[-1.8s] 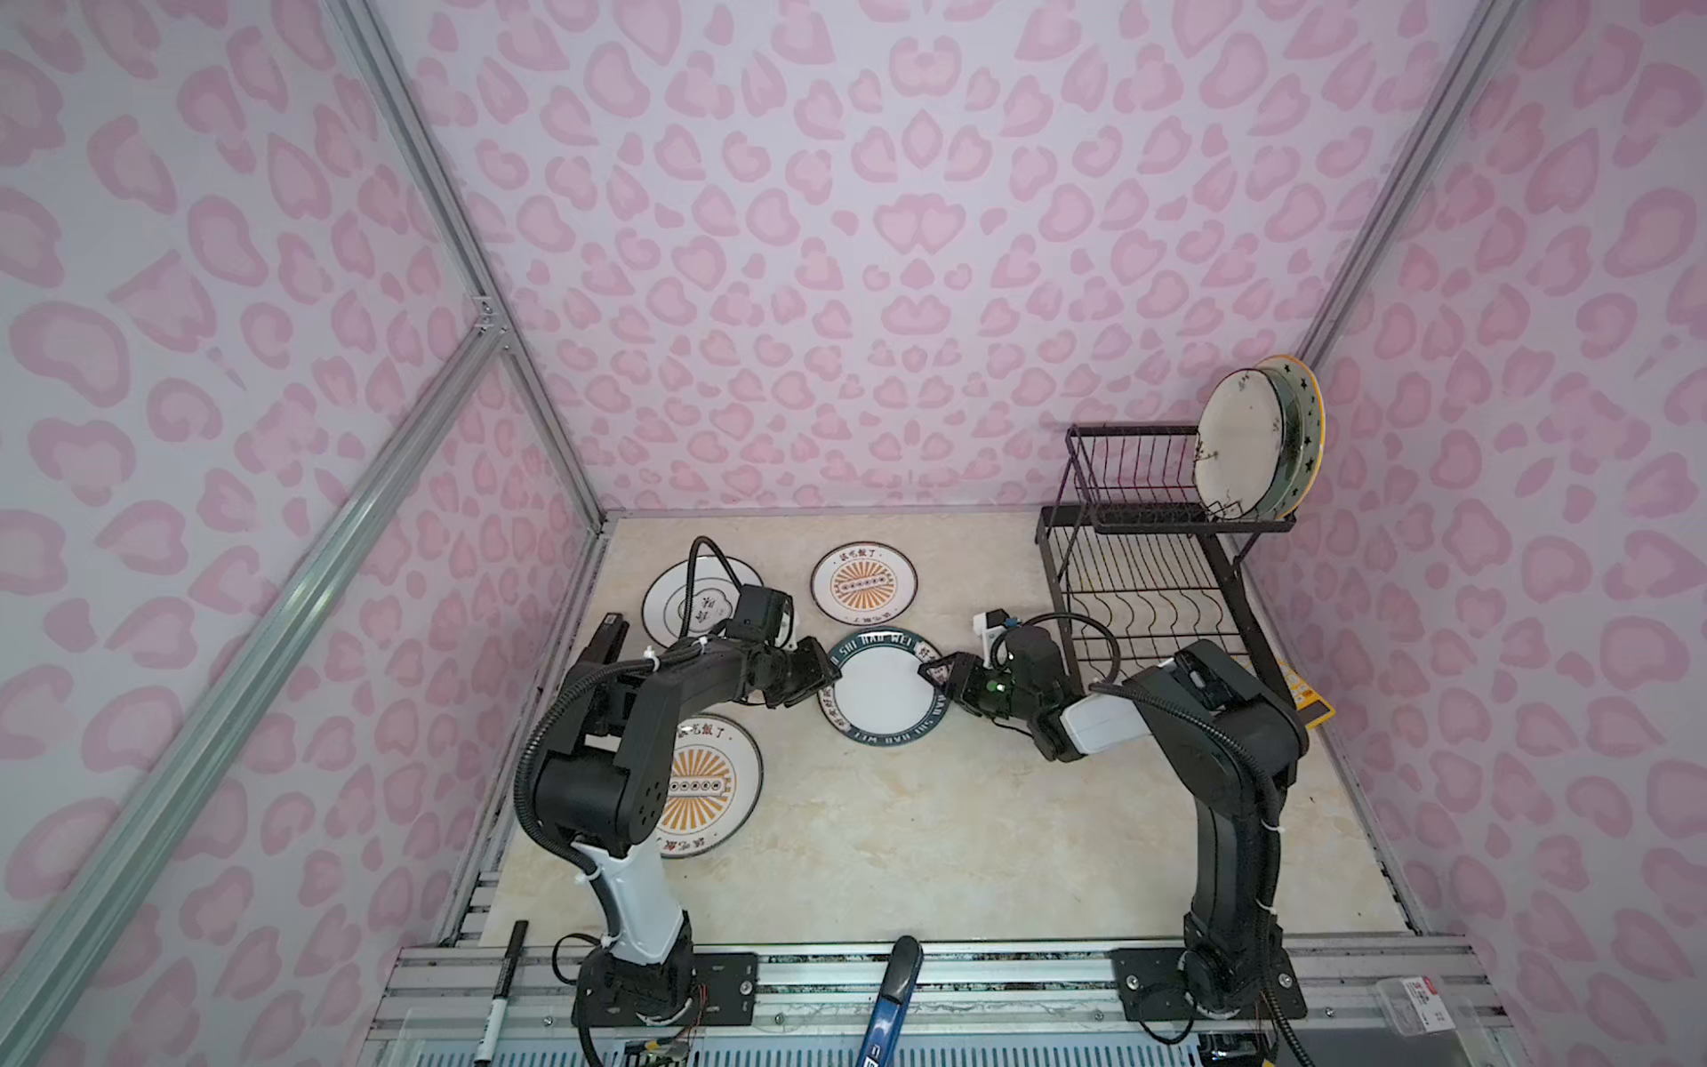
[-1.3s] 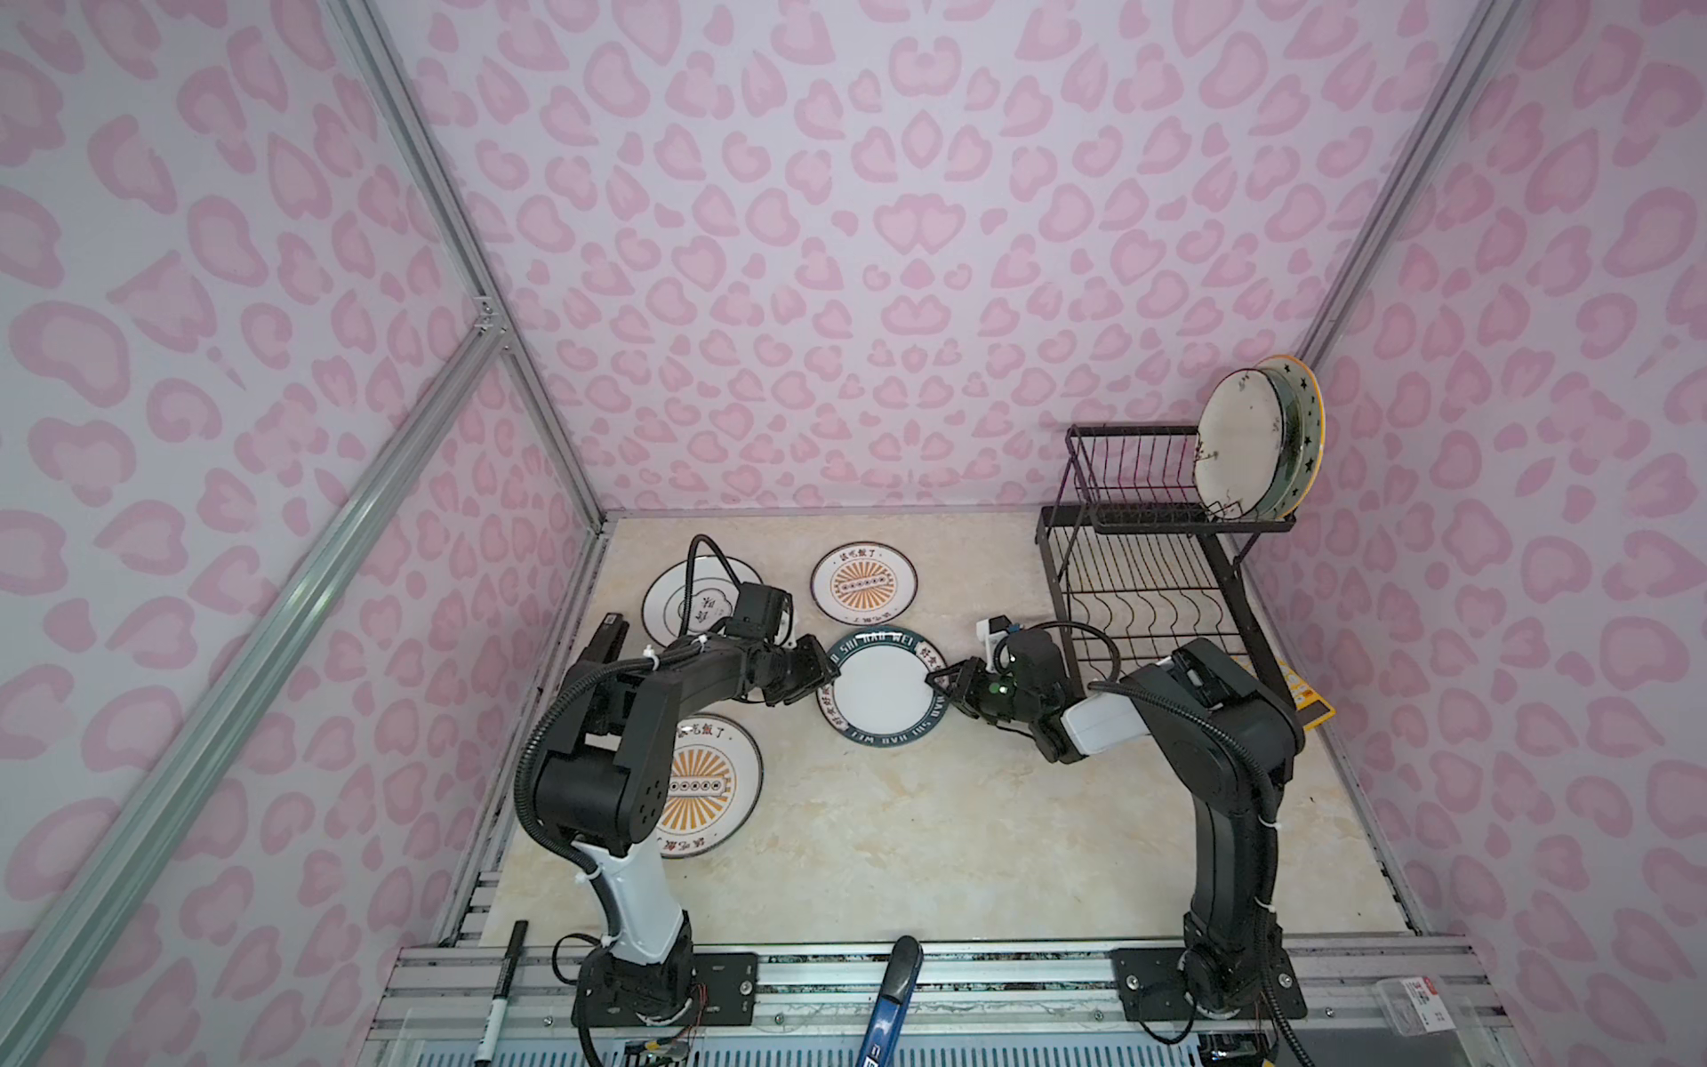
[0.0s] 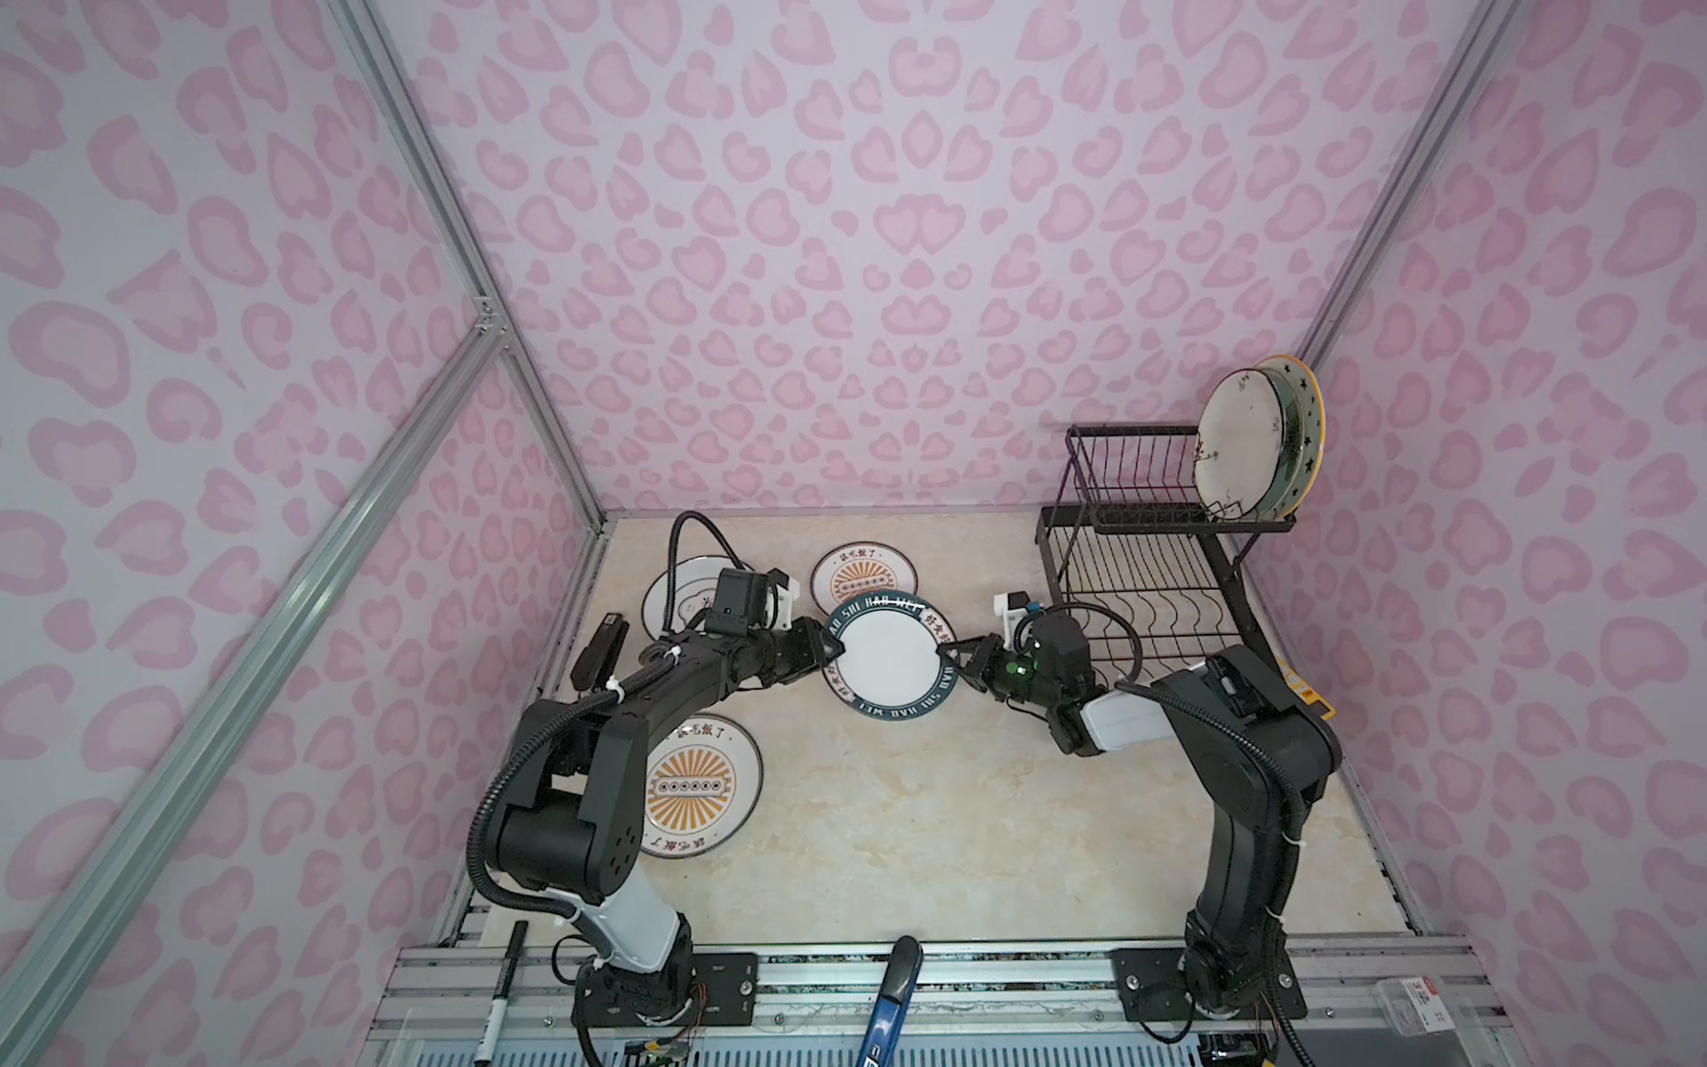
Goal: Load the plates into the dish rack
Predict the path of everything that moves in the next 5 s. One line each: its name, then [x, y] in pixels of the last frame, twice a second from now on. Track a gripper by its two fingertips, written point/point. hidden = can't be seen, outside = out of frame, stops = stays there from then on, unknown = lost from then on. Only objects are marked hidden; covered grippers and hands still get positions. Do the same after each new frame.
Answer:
white plate with dark green lettered rim: [888, 656] [886, 651] [888, 646] [896, 643] [896, 634] [898, 625] [923, 595] [968, 539] [1075, 472] [1182, 405] [1208, 416]
robot's left gripper: [826, 656]/[843, 648] [834, 650]/[845, 645] [840, 642]/[842, 641] [849, 636]/[850, 635] [848, 628]/[849, 627] [844, 629]/[856, 623] stops
robot's right gripper: [939, 649]/[939, 650] [933, 645]/[934, 646] [934, 642]/[935, 643] [928, 637]/[933, 642] [926, 632]/[927, 634] [930, 624]/[931, 625] [963, 589]/[965, 589] [996, 525]/[998, 525] [1104, 438]/[1107, 438] [1217, 400]/[1222, 400] [1243, 397]/[1248, 397]

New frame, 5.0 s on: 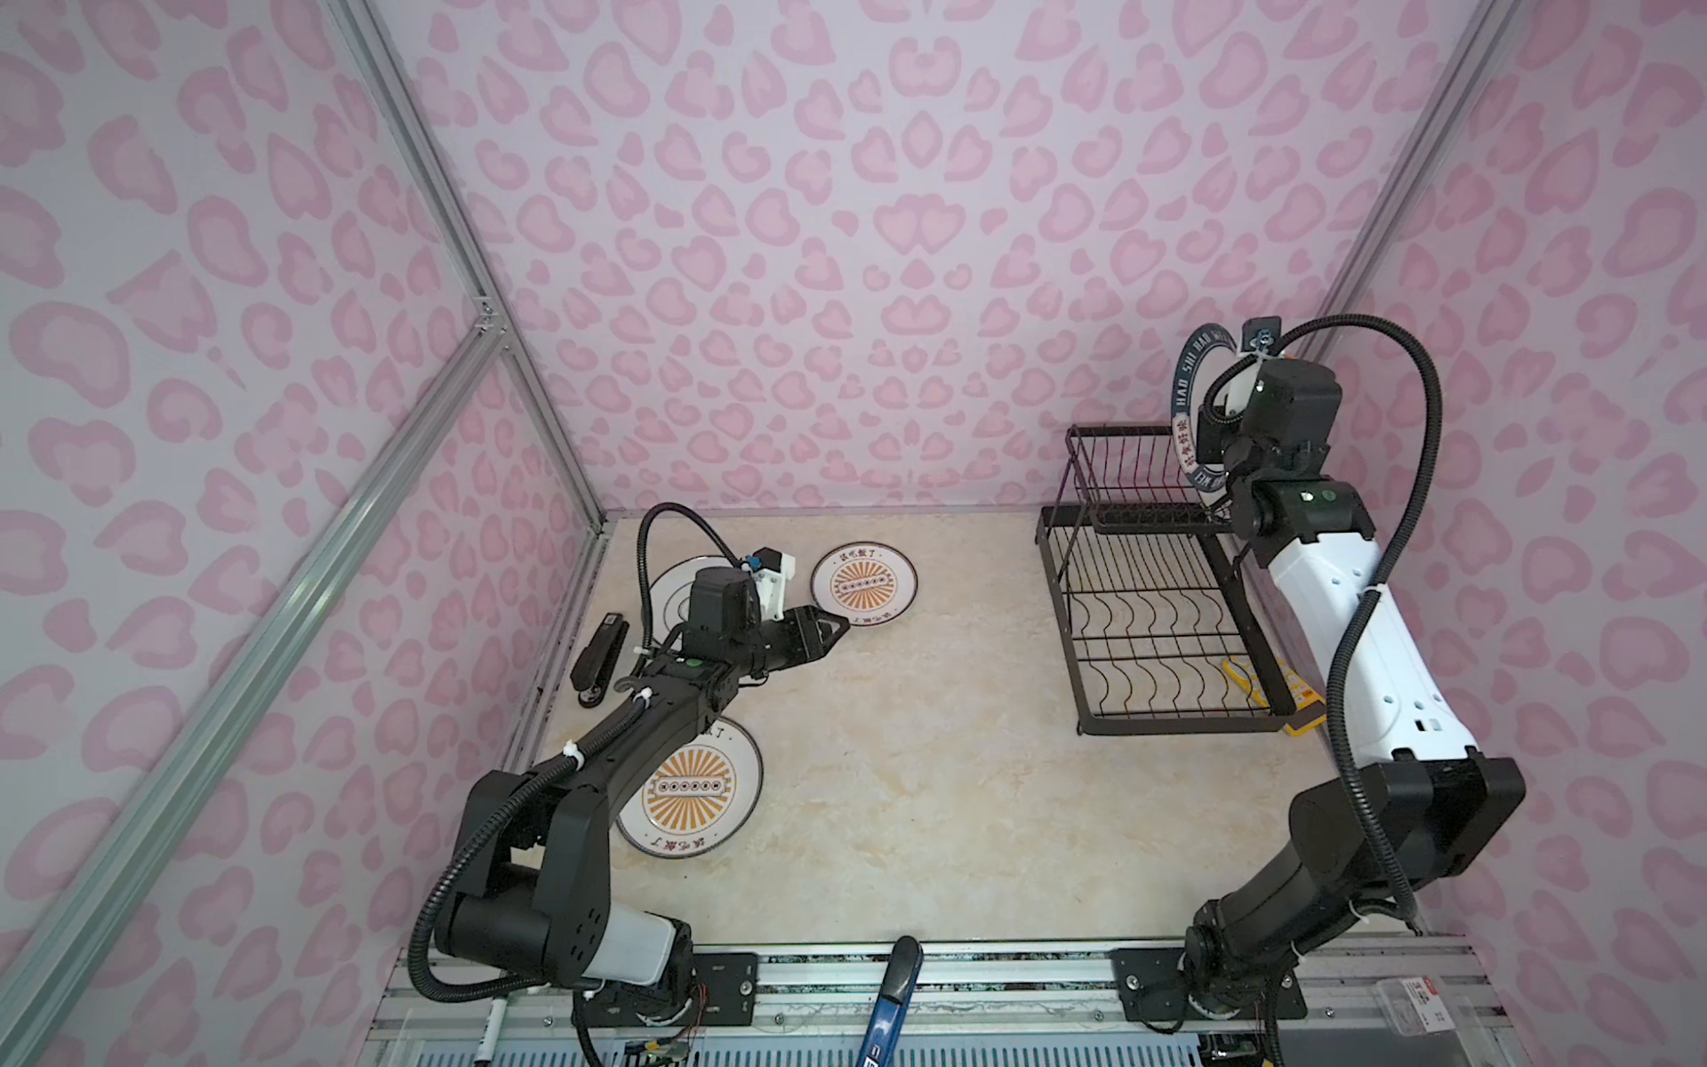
robot's left gripper: [833, 628]/[848, 623] [831, 630]/[847, 625] [829, 632]/[845, 628] [827, 632]/[844, 628] [827, 633]/[843, 629] [827, 634]/[844, 630] [825, 636]/[843, 632] [817, 631]/[836, 624] [796, 622]/[814, 611] [800, 622]/[815, 608] [820, 613]/[833, 600]
robot's right gripper: [1243, 397]/[1248, 397] [1251, 407]/[1256, 406] [1246, 418]/[1251, 418] [1236, 428]/[1240, 428] [1232, 432]/[1237, 432] [1221, 431]/[1253, 429] [1229, 409]/[1277, 406] [1121, 442]/[1170, 435] [976, 564]/[1005, 557] [946, 603]/[972, 598] [978, 593]/[1003, 590]

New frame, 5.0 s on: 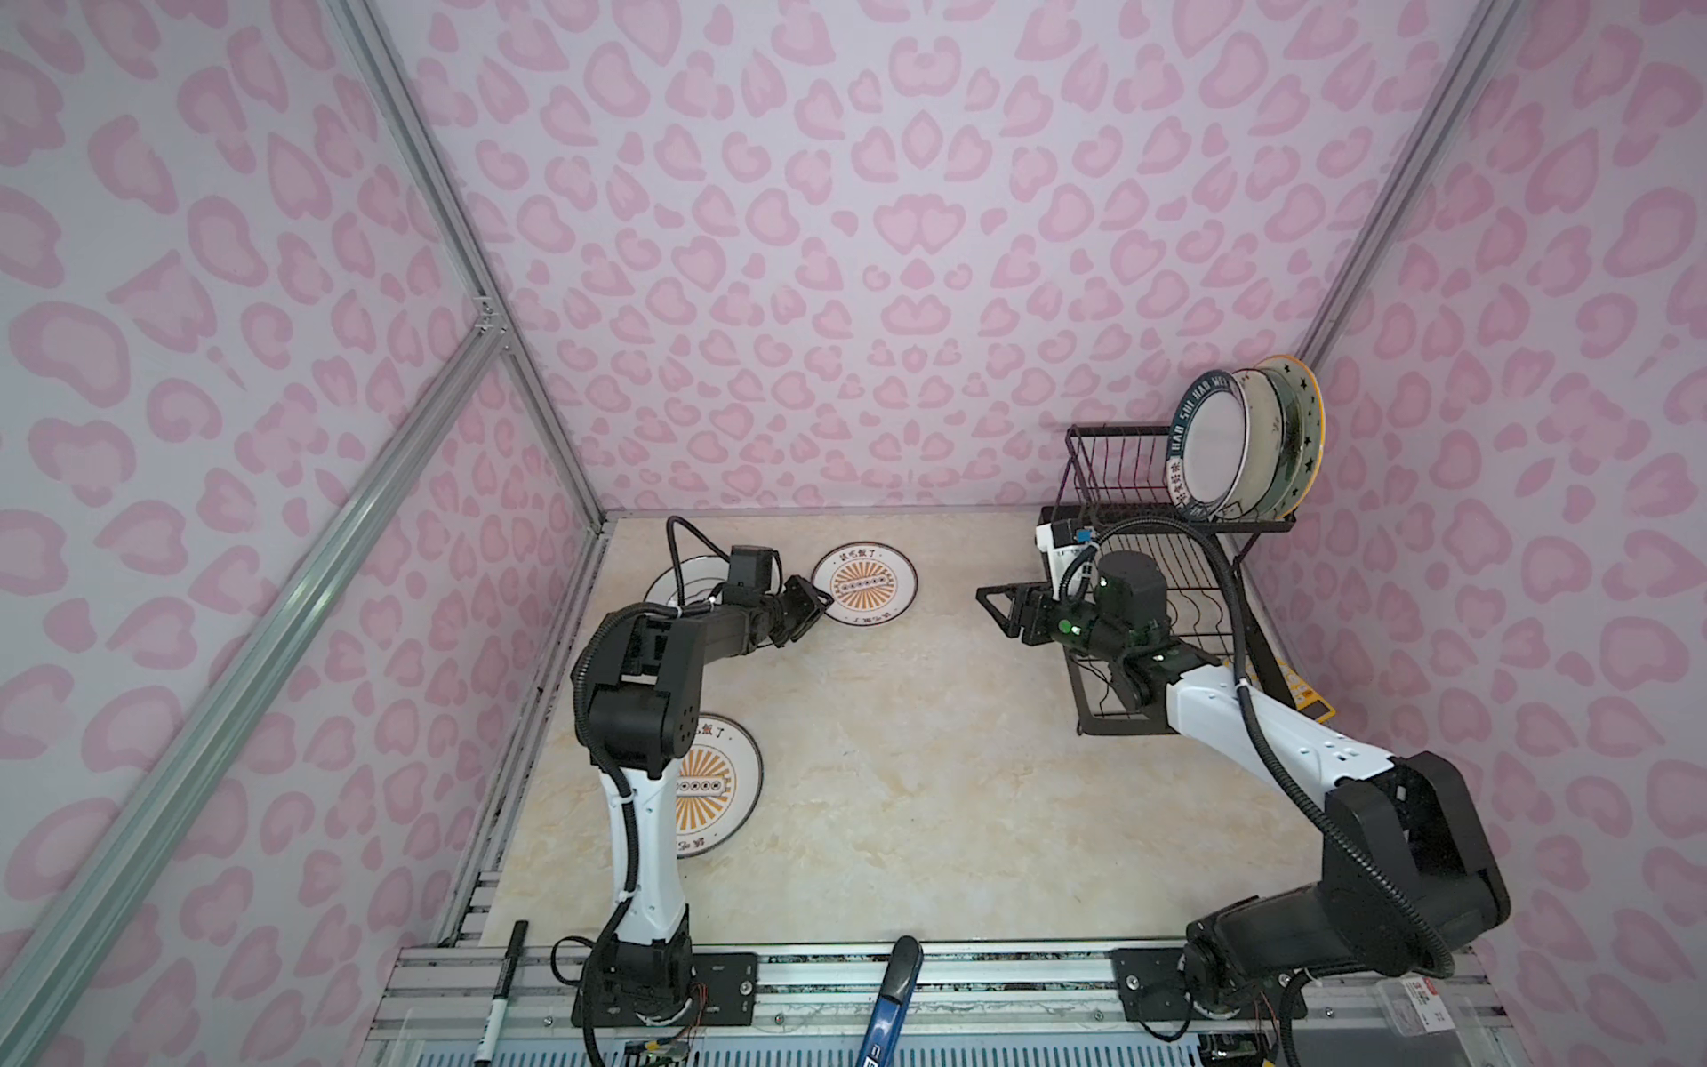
white plate with orange sunburst: [864, 582] [872, 579] [872, 580] [866, 583] [873, 580] [888, 574] [904, 574] [901, 566] [912, 550] [979, 472] [1106, 429]
robot's left gripper: [820, 613]/[833, 600] [834, 608]/[842, 600] [836, 602]/[838, 600] [819, 597]/[821, 596] [820, 594]/[822, 592] [834, 587]/[835, 586] [847, 582]/[848, 581] [847, 581]/[849, 580] [853, 579]/[862, 572] [838, 567]/[852, 563] [835, 571]/[849, 568]
robot's right gripper: [978, 593]/[1003, 590] [976, 595]/[1001, 591] [976, 597]/[1002, 594] [971, 597]/[996, 595] [953, 598]/[980, 598] [946, 597]/[971, 599] [934, 587]/[948, 588] [936, 576]/[937, 577] [951, 557]/[953, 557] [1022, 485]/[1023, 484] [1151, 446]/[1154, 446]

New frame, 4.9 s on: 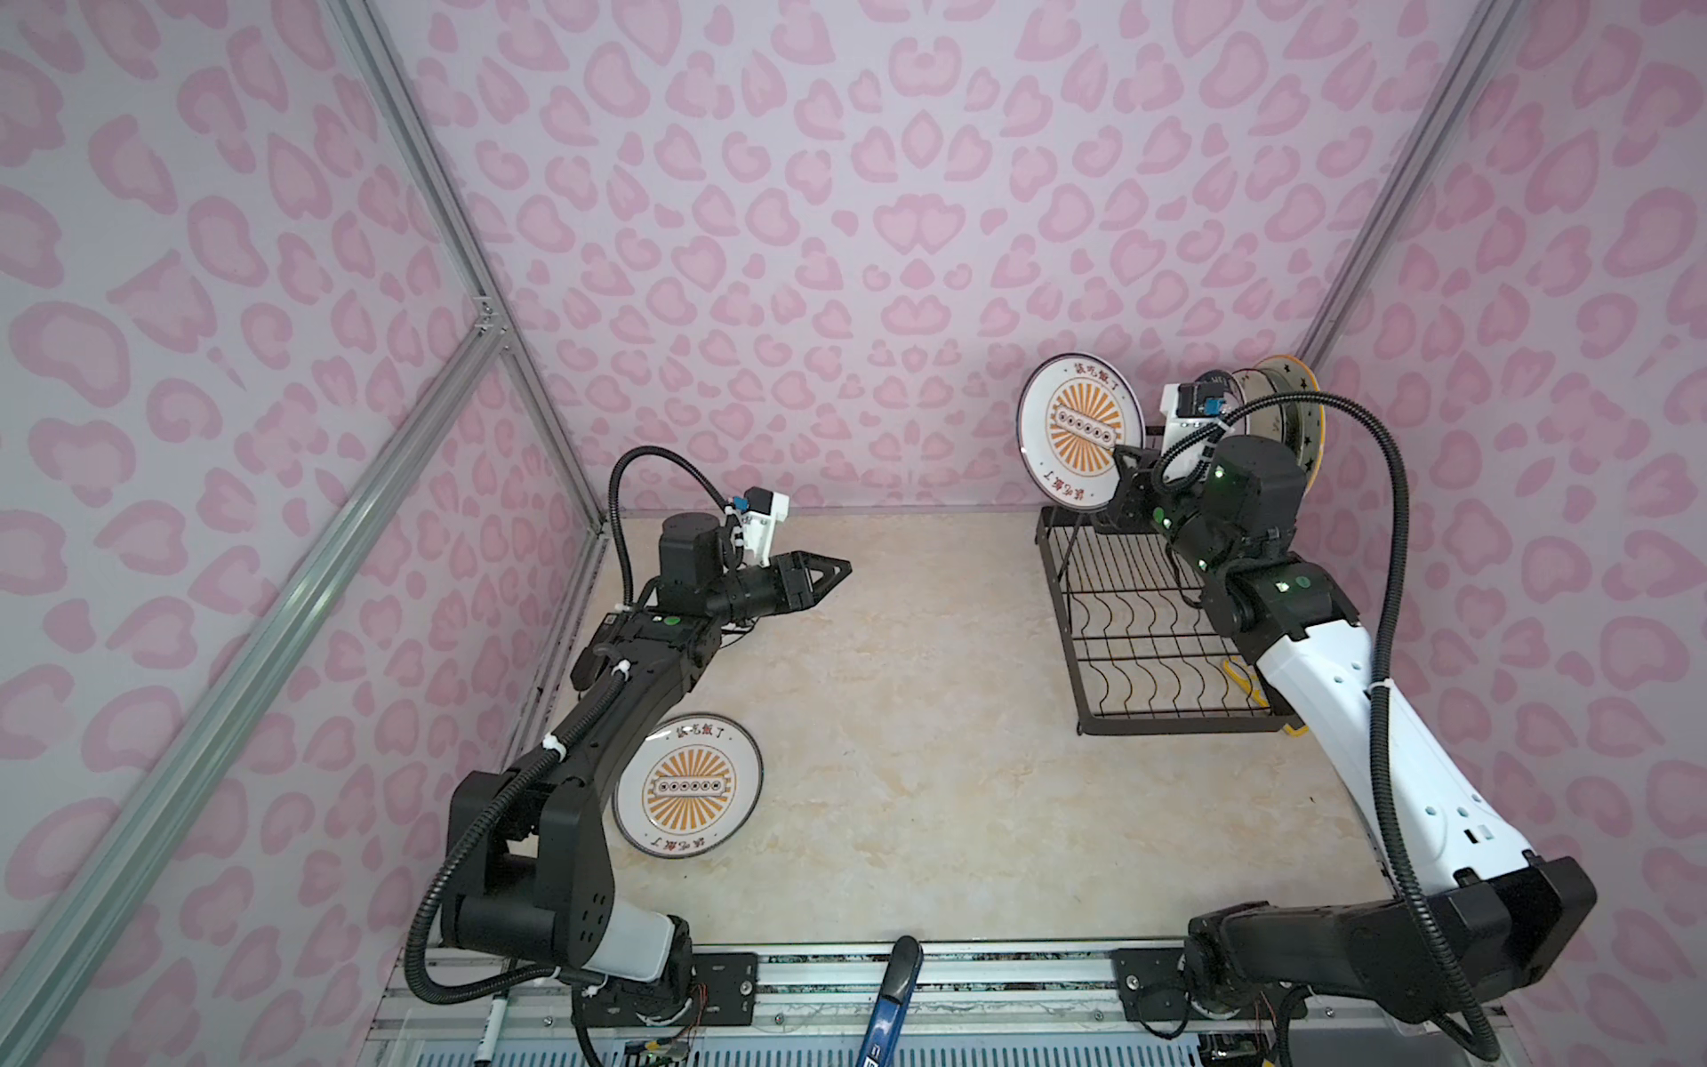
white plate with orange sunburst: [1080, 432] [1177, 419] [1215, 416] [1207, 424] [1193, 437] [1187, 445] stops
robot's left gripper: [835, 571]/[850, 567] [834, 576]/[849, 573] [825, 568]/[841, 566] [823, 567]/[839, 566] [820, 568]/[837, 567] [820, 569]/[836, 568] [819, 570]/[836, 569] [817, 570]/[834, 568] [816, 570]/[833, 568] [815, 571]/[832, 568] [792, 571]/[811, 567]
robot's right gripper: [1118, 450]/[1121, 450] [1218, 432]/[1221, 432] [1253, 425]/[1256, 426] [1239, 431]/[1242, 431] [1224, 440]/[1226, 440] [1215, 450]/[1217, 450] [1212, 454]/[1214, 455] [1204, 457]/[1207, 457] [1197, 451]/[1216, 452] [1204, 443]/[1231, 444] [1215, 432]/[1251, 435]

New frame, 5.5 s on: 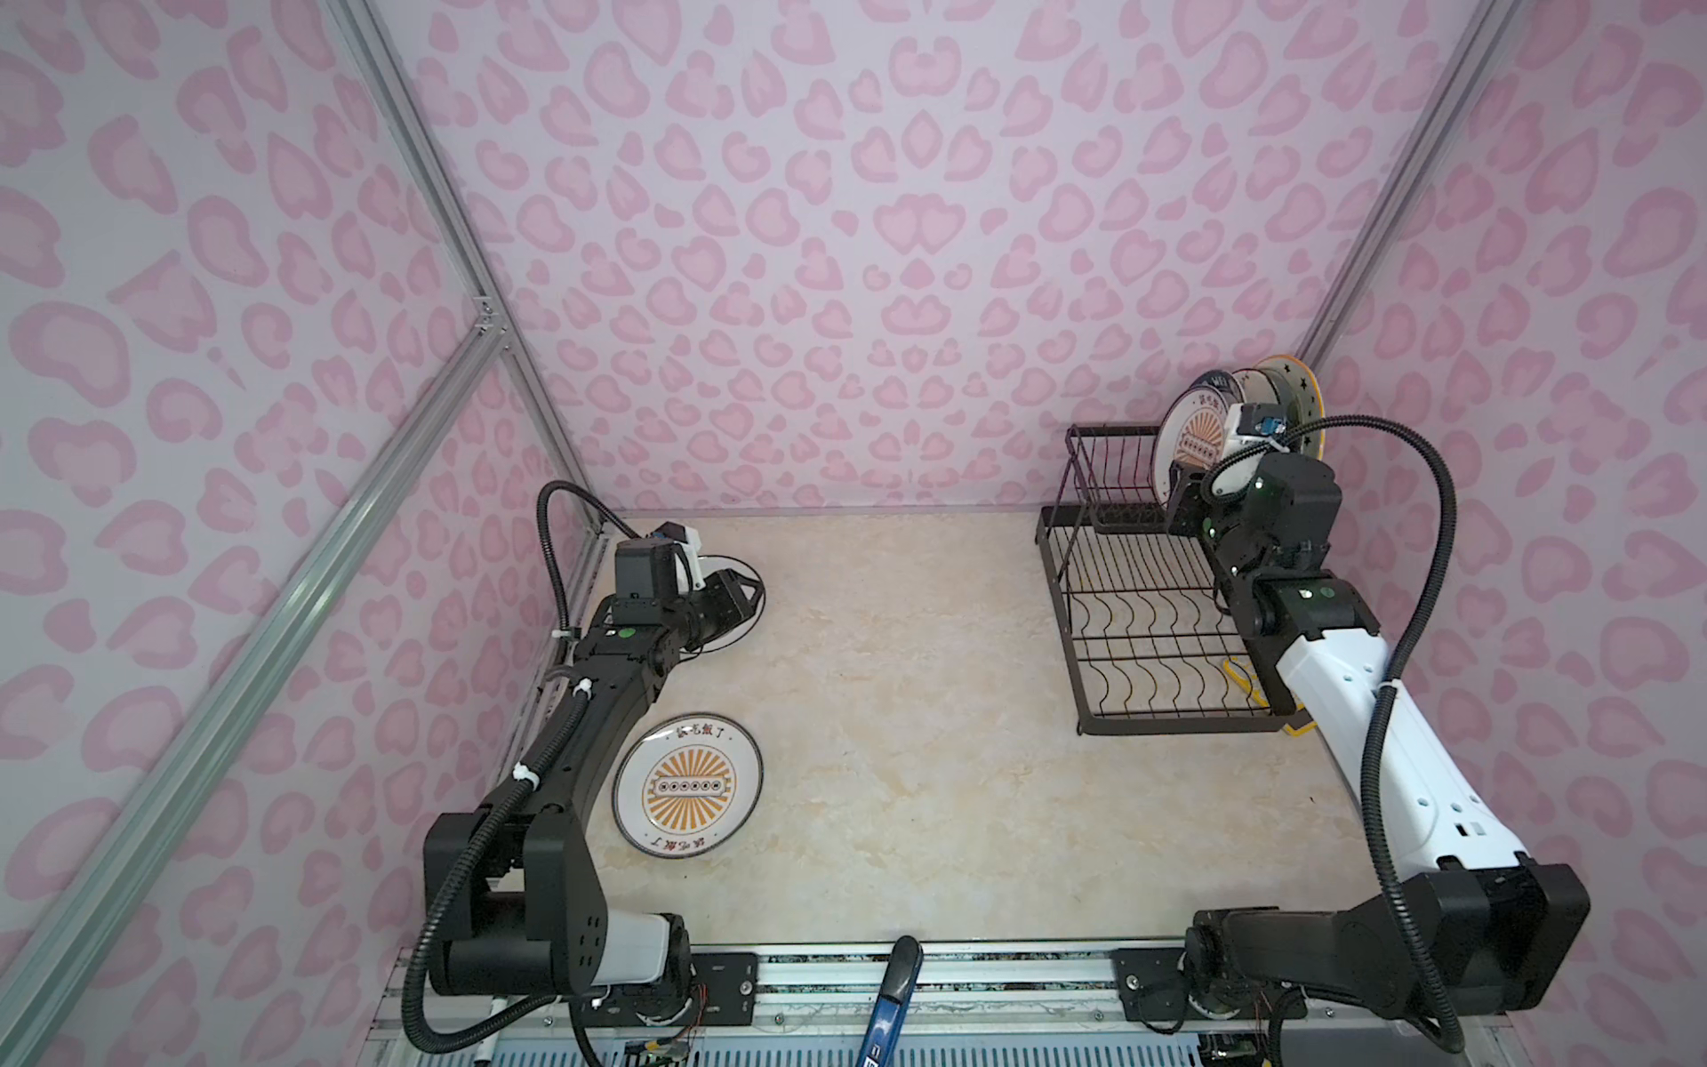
white plate with thin dark rim and central emblem: [704, 603] [704, 603] [704, 603] [704, 603] [704, 603] [704, 603] [719, 601] [740, 604] [792, 613] [839, 634] [851, 640]
robot's left gripper: [741, 599]/[761, 587] [718, 644]/[734, 626] [694, 658]/[707, 638] [683, 665]/[694, 643] [687, 660]/[695, 643] [687, 654]/[692, 643] [687, 647]/[690, 642] [694, 643]/[695, 640] [738, 636]/[739, 635] [790, 651]/[791, 649] [791, 655]/[799, 648]
robot's right gripper: [1173, 465]/[1208, 468] [1045, 546]/[1071, 544] [924, 648]/[943, 645] [910, 653]/[926, 654] [908, 653]/[923, 654] [909, 653]/[923, 653] [909, 653]/[924, 653] [909, 652]/[924, 652] [928, 640]/[946, 642] [947, 638]/[967, 641] [947, 639]/[967, 642]

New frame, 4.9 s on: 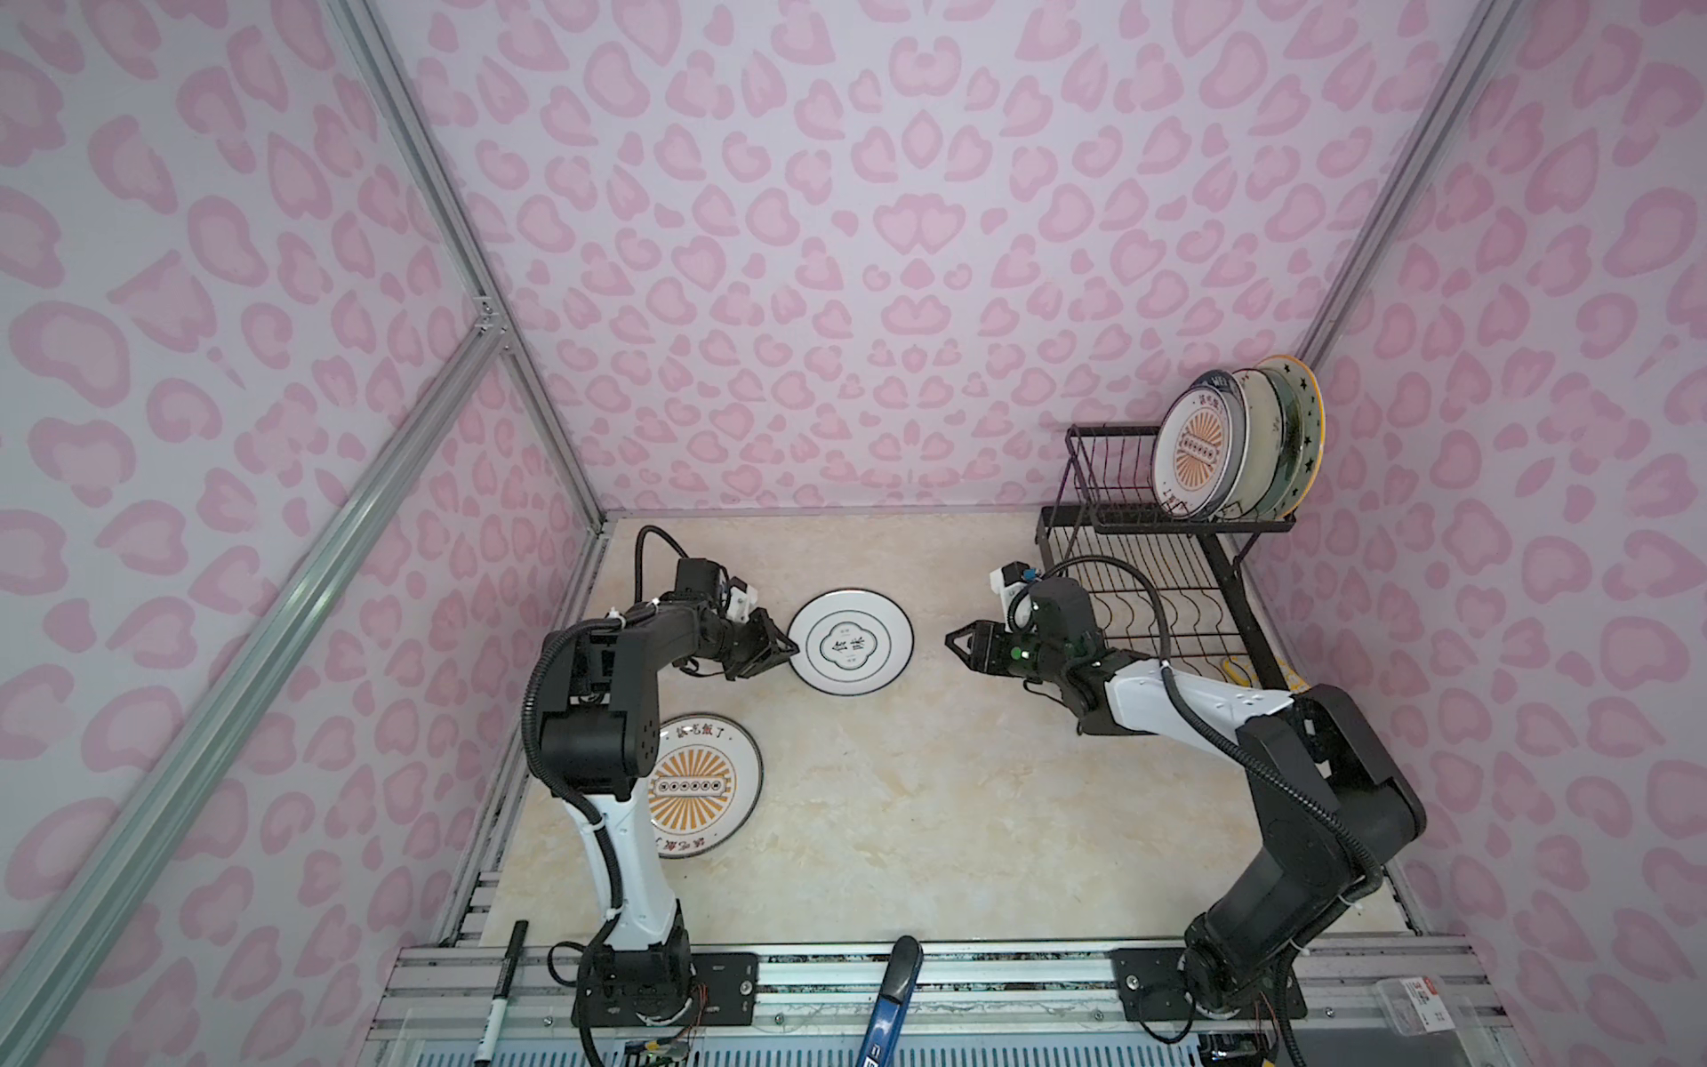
white plate with thin dark rim and central emblem: [851, 640] [851, 640] [859, 638] [863, 632] [877, 622] [893, 611] [905, 607] [907, 603] [902, 596] [923, 593] [932, 584]
robot's left gripper: [791, 655]/[798, 649] [797, 660]/[807, 651] [810, 652]/[812, 651] [813, 646]/[814, 645] [818, 620]/[819, 618] [842, 619]/[843, 618] [852, 615]/[853, 614] [856, 613]/[857, 612] [852, 615]/[859, 610] [851, 607]/[860, 602] [839, 591]/[850, 587]
robot's right gripper: [947, 639]/[967, 642] [947, 640]/[967, 643] [945, 642]/[966, 645] [944, 644]/[966, 648] [942, 642]/[965, 646] [946, 616]/[969, 619] [950, 616]/[960, 617] [950, 611]/[954, 613] [948, 599]/[949, 600] [971, 592]/[972, 592] [981, 587]/[982, 587]

